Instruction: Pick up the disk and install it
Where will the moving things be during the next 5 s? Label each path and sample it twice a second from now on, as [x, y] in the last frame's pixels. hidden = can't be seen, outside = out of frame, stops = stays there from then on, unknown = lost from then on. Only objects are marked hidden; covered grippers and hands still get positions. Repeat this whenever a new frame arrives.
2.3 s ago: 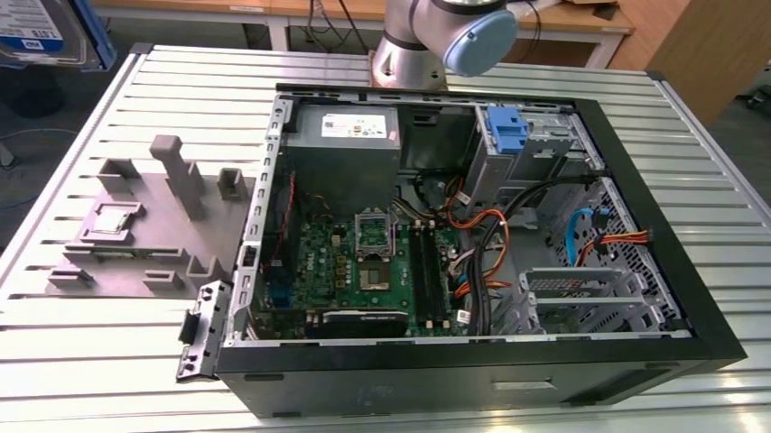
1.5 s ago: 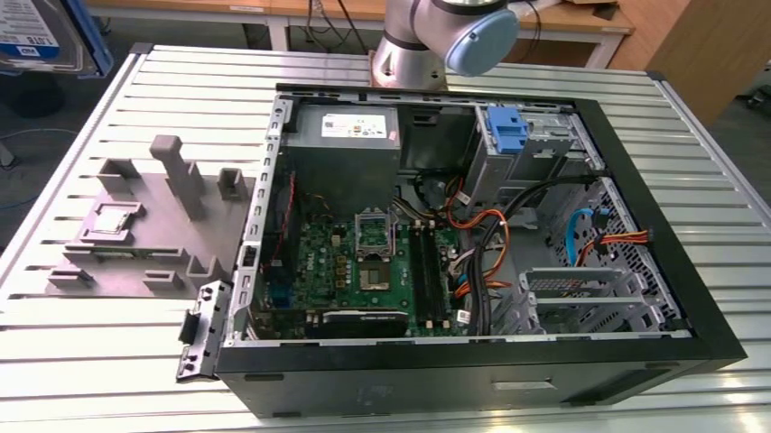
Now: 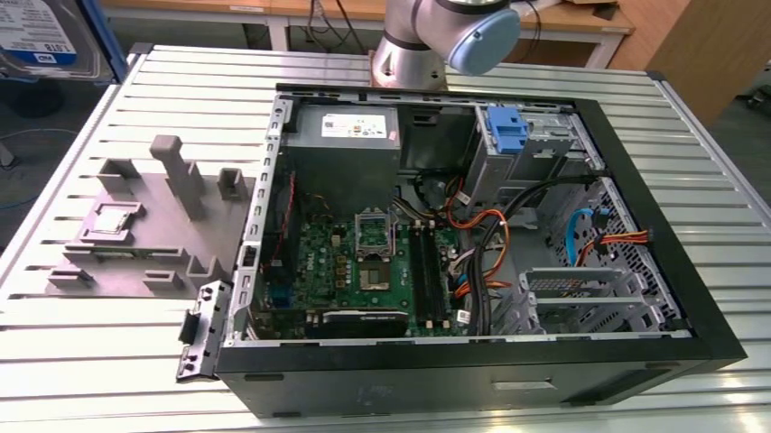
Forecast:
hard disk in blue caddy: [46, 30] [53, 31] [58, 32] [63, 32] [63, 32] [65, 32] [69, 33] [73, 34] [74, 34] [78, 34] [83, 35]

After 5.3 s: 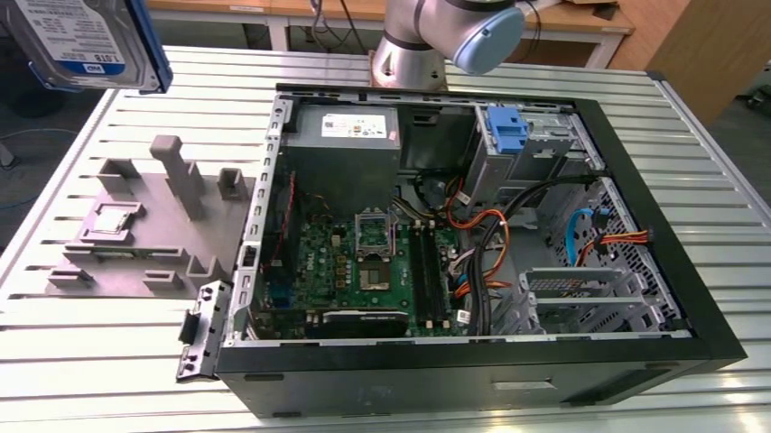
hard disk in blue caddy: [86, 35] [87, 35] [89, 35] [92, 35] [93, 35] [95, 35] [96, 35] stops

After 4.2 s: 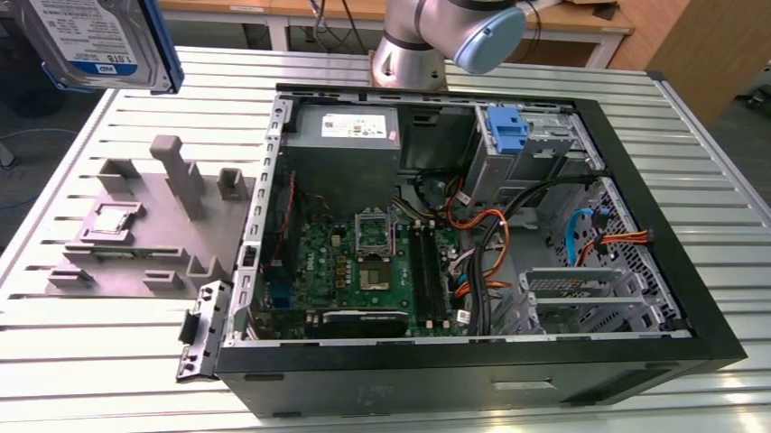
hard disk in blue caddy: [98, 35] [100, 35] [103, 35] [106, 35] [108, 35] [111, 36] [113, 36] [115, 36] stops

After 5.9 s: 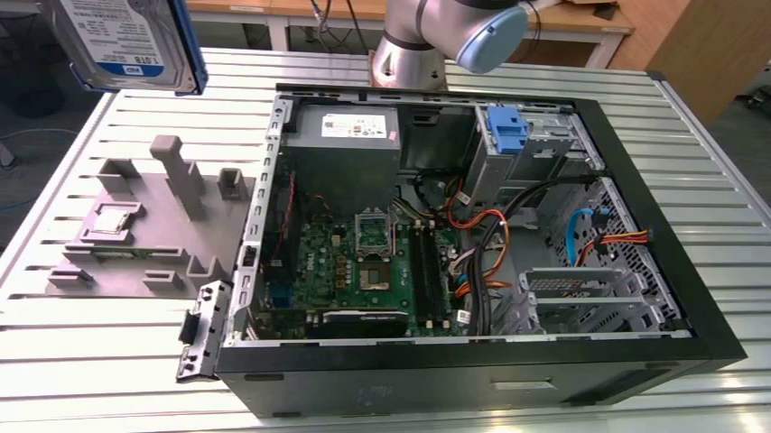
hard disk in blue caddy: [125, 36] [127, 36] [128, 36] [130, 36] [135, 36] [138, 36] [141, 36] stops

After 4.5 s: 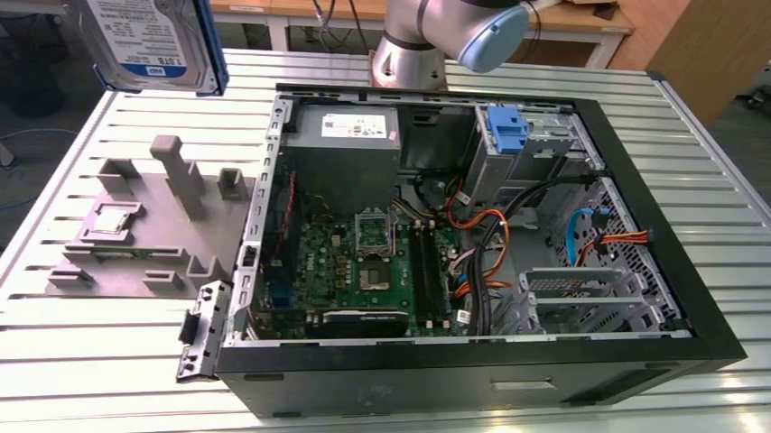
hard disk in blue caddy: [147, 36] [147, 37] [147, 38] [147, 38] [149, 38] [151, 38] [153, 38] [156, 39] [161, 39] [165, 39] [167, 40]

